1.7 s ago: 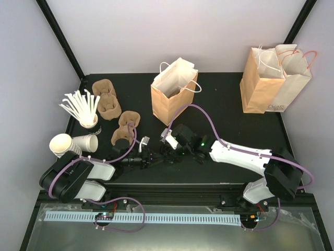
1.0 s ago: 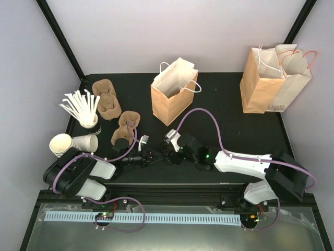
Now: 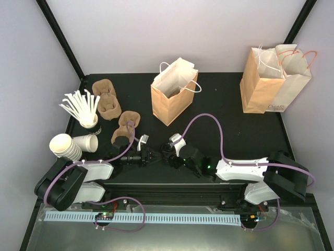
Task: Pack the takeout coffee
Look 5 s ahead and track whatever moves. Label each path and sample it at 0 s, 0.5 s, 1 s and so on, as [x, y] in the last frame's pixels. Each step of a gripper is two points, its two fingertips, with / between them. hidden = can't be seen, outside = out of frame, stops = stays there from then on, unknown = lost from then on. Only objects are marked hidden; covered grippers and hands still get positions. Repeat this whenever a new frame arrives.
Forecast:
black lidded coffee cup: [168, 153] [165, 155] [163, 157] [160, 158] [152, 164] [149, 168] [150, 169] [152, 169] [153, 169] stops
left gripper: [162, 159]/[162, 153] [158, 157]/[158, 152] [154, 155]/[153, 151] [151, 154]/[151, 150] [149, 155]/[148, 151] [148, 160]/[147, 154] [150, 165]/[149, 159] [152, 167]/[151, 161] [154, 167]/[153, 162] stops
right gripper: [164, 158]/[168, 149] [162, 161]/[165, 151] [160, 164]/[163, 153] [157, 165]/[160, 155] [149, 171]/[153, 161] [146, 174]/[150, 164] [146, 176]/[151, 166] [148, 177]/[153, 167] [151, 179]/[154, 168] [157, 179]/[158, 168] [171, 180]/[173, 171]

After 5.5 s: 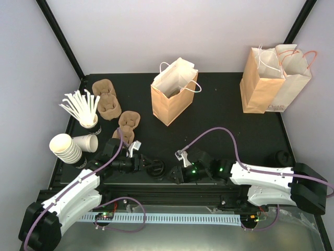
right gripper: [166, 178]/[168, 172] [163, 176]/[165, 170] [160, 176]/[162, 171] [158, 177]/[160, 173] [158, 177]/[159, 173] [159, 177]/[160, 173] [164, 174]/[165, 170] [170, 170]/[171, 166] [170, 169]/[170, 165] [166, 168]/[166, 164] [165, 170]/[165, 166]

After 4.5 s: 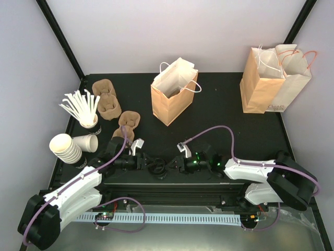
right gripper: [165, 168]/[166, 164] [165, 170]/[165, 166] [164, 172]/[165, 168] [165, 171]/[165, 167] [165, 169]/[165, 164] [165, 166]/[165, 162] [166, 162]/[165, 157] [167, 158]/[166, 153] [169, 153]/[167, 147] [173, 157]/[164, 147] [163, 176]/[164, 165]

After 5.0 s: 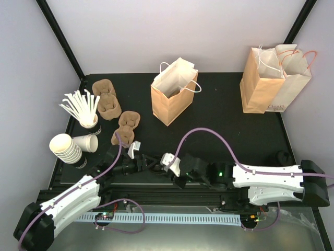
black lidded coffee cup: [158, 165] [158, 165] [159, 165] [159, 164] [160, 164] [160, 164] [161, 164] [162, 163] stops
left gripper: [158, 163]/[157, 158] [159, 163]/[158, 158] [159, 163]/[158, 158] [160, 163]/[159, 158] [161, 163]/[160, 158] [161, 163]/[160, 158] [162, 163]/[161, 158] [163, 163]/[162, 157] [165, 162]/[165, 157] stops
right gripper: [162, 177]/[164, 166] [159, 177]/[163, 166] [157, 175]/[163, 166] [157, 175]/[165, 165] [157, 174]/[165, 165] [158, 173]/[166, 164] [158, 172]/[167, 163] [157, 169]/[168, 162] [158, 167]/[171, 162] stops

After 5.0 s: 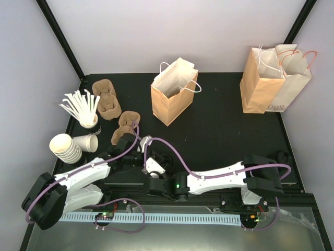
left gripper: [166, 163]/[166, 157] [167, 164]/[167, 158] [165, 163]/[166, 157] [160, 156]/[160, 151] [152, 163]/[152, 159] [150, 163]/[150, 159] [149, 164]/[148, 160] [151, 167]/[151, 164] [153, 166]/[152, 163] stops
right gripper: [158, 166]/[172, 162] [158, 167]/[171, 161] [161, 170]/[170, 160] [168, 173]/[169, 158] [166, 172]/[162, 159] [169, 167]/[167, 155] [173, 164]/[170, 153] [172, 166]/[169, 154] [170, 167]/[167, 155] stops

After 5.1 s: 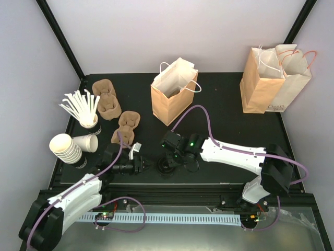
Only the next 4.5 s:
black lidded coffee cup: [165, 167] [164, 164] [166, 164] [167, 163] [168, 163] [173, 153] [186, 137] [195, 130] [198, 130] [200, 129]
left gripper: [154, 165]/[153, 162] [157, 167]/[157, 164] [158, 167]/[158, 163] [160, 167]/[160, 163] [157, 166]/[157, 162] [150, 157]/[149, 152] [147, 129]/[147, 124] [150, 107]/[150, 101] [155, 96]/[156, 91] [160, 84]/[162, 81]
right gripper: [170, 169]/[166, 157] [168, 168]/[164, 156] [169, 167]/[165, 156] [170, 167]/[166, 155] [170, 167]/[166, 155] [175, 158]/[171, 146] [188, 144]/[186, 129] [197, 138]/[196, 122] [200, 139]/[199, 122] [203, 140]/[202, 121]

